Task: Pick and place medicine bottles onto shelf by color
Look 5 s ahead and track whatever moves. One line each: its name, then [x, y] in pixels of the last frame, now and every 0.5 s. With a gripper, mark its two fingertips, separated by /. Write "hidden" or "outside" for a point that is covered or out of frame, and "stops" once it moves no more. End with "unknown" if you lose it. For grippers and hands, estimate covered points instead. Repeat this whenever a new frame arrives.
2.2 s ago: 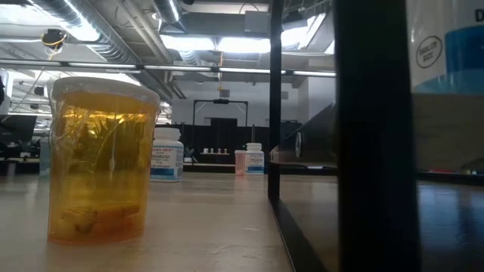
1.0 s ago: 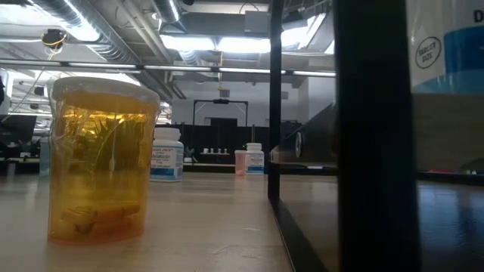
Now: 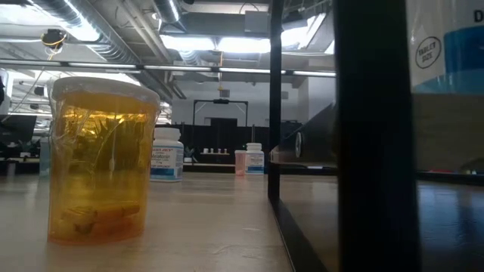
robot's left gripper: outside outside outside outside outside outside outside outside outside outside [183, 12]/outside

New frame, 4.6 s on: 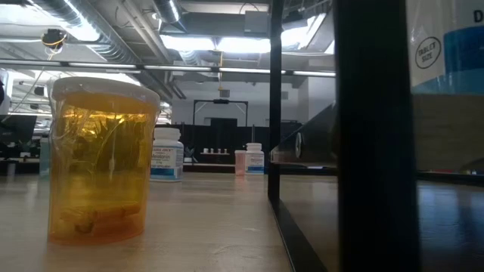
white medicine bottle with blue label: [166, 155] [166, 155] [166, 155] [166, 155] [166, 155] [166, 155] [166, 155] [166, 155] [164, 155] [163, 155] [176, 138]
robot's left gripper: outside [180, 24]/outside [178, 61]/[163, 41] [179, 86]/[164, 70] [177, 113]/[165, 104] [176, 133]/[163, 128] [175, 151]/[162, 148] [177, 151]/[164, 149] [181, 150]/[168, 150] [176, 149]/[166, 150] [175, 149]/[168, 149]

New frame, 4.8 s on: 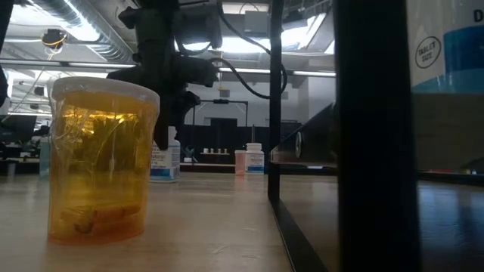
white medicine bottle with blue label: [163, 155] [196, 112] [226, 83] [240, 107] [254, 131] [265, 150] [265, 150] [266, 153] [267, 156] stops
robot's left gripper: [176, 149]/[166, 150] [202, 113]/[200, 110] [235, 80]/[237, 75] [271, 98]/[273, 95] [273, 136]/[275, 136] [274, 144]/[277, 144] [273, 145]/[276, 145] [275, 145]/[278, 144] [271, 150]/[276, 148] [273, 153]/[278, 152] [271, 154]/[278, 153]

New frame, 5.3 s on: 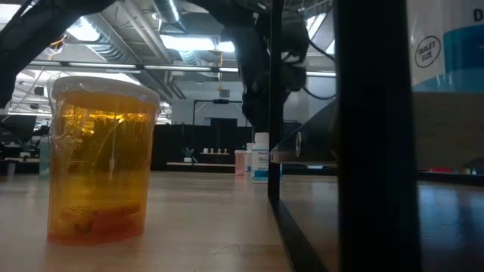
robot's left gripper: [270, 143]/[279, 140] [254, 93]/[263, 86] [237, 51]/[245, 39] [208, 27]/[218, 15] [197, 16]/[207, 4] [194, 18]/[203, 6] [193, 17]/[202, 5] [191, 13]/outside [186, 17]/[185, 5] [195, 13]/[196, 1] [199, 12]/outside
robot's right gripper: outside outside outside outside outside outside outside/[283, 4] [280, 49]/[271, 59] [280, 54]/[272, 65] [276, 52]/[270, 64] [275, 52]/[270, 64]

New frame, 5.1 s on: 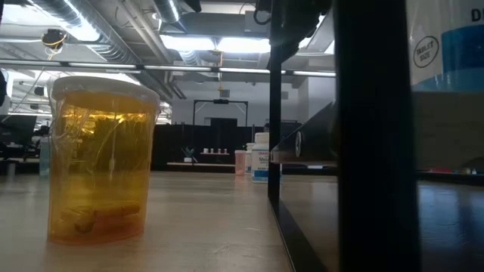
white medicine bottle with blue label: [267, 158] [267, 158] [267, 158] [267, 158] [267, 158] [267, 158] [267, 158] [270, 151] [283, 119] [300, 75] [315, 33]
robot's left gripper: [199, 12]/outside [199, 12]/outside [203, 10]/outside [204, 9]/outside [204, 9]/outside [204, 9]/outside [204, 9]/outside [204, 9]/outside [204, 9]/outside [207, 8]/outside outside
robot's right gripper: [276, 51]/[269, 65] [273, 71]/[265, 81] [265, 110]/[259, 115] [269, 139]/[261, 140] [268, 142]/[261, 143] [267, 150]/[260, 151] [264, 150]/[261, 151] [268, 147]/[265, 148] [280, 114]/[276, 119] [296, 50]/[295, 60] [313, 14]/[311, 28]

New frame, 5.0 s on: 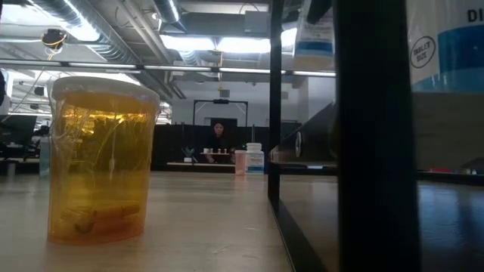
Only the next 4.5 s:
white medicine bottle with blue label: [315, 33] [330, 40] [344, 46] [356, 52] [353, 57] [353, 59] [357, 60] [357, 60] [356, 62] [355, 63]
robot's right gripper: [313, 14]/[311, 28] outside outside/[344, 12] [372, 17]/[355, 47] [371, 19]/[350, 50] [377, 18]/[355, 53] [380, 17]/[357, 54] [382, 12]/[354, 56] outside/[342, 34] outside/[324, 14]

